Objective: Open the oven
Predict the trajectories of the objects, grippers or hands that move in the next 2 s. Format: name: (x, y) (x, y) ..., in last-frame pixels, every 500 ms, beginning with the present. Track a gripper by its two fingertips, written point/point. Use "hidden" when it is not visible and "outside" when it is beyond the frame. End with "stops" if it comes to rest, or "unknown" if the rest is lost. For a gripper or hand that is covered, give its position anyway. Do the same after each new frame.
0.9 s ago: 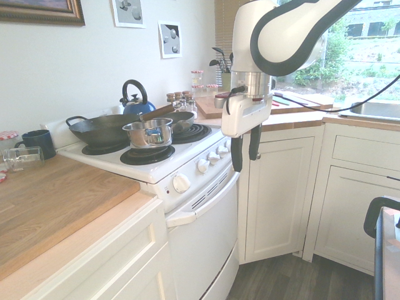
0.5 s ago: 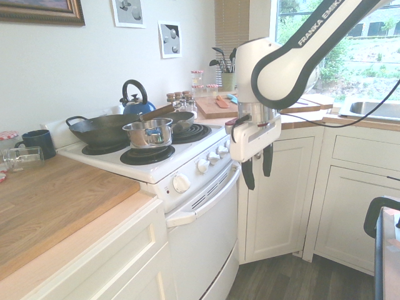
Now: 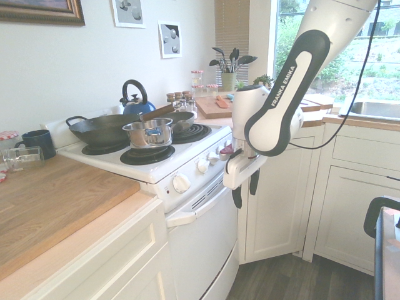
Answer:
white oven door: (206, 234) (206, 234) (206, 234) (208, 236) (218, 242)
robot gripper: (239, 208)/(252, 195) (216, 202)/(229, 190) (206, 201)/(218, 190) (211, 216)/(221, 204) (241, 232)/(249, 219)

